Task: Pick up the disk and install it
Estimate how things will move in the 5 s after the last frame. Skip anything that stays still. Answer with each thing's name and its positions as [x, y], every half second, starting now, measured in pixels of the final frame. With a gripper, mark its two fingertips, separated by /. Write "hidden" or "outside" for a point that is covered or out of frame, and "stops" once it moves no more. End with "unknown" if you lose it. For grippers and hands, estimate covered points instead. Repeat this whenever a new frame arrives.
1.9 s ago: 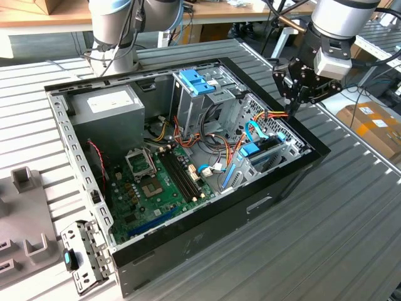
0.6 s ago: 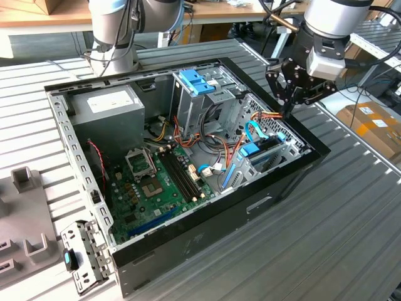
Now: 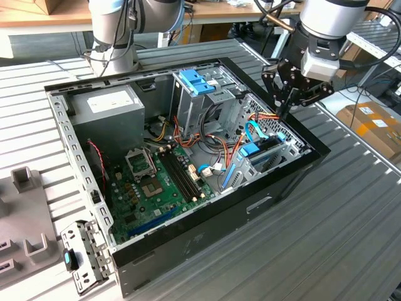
gripper: [279, 113]/[283, 114] [280, 114]/[283, 115] [281, 115]/[284, 116] [281, 116]/[284, 117] [282, 117]/[284, 118] [282, 118]/[285, 119] [282, 118]/[285, 120] [281, 118]/[284, 119] [281, 118]/[283, 120] [278, 120]/[280, 122] [276, 120]/[279, 122]

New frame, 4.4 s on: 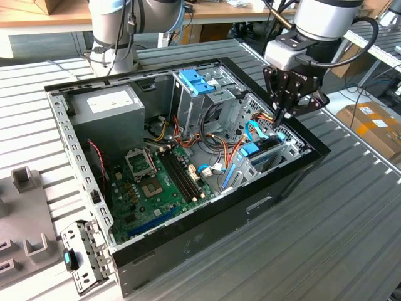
power cable with black connector: [271, 121] [269, 122] [268, 122] [267, 123] [267, 124] [267, 125] [267, 127] [267, 129] stops
gripper: [279, 119]/[281, 121] [276, 120]/[279, 122] [274, 118]/[276, 120] [274, 120]/[277, 122] [275, 122]/[278, 124] [275, 124]/[277, 126] [275, 126]/[277, 128] [275, 129]/[277, 131] stops

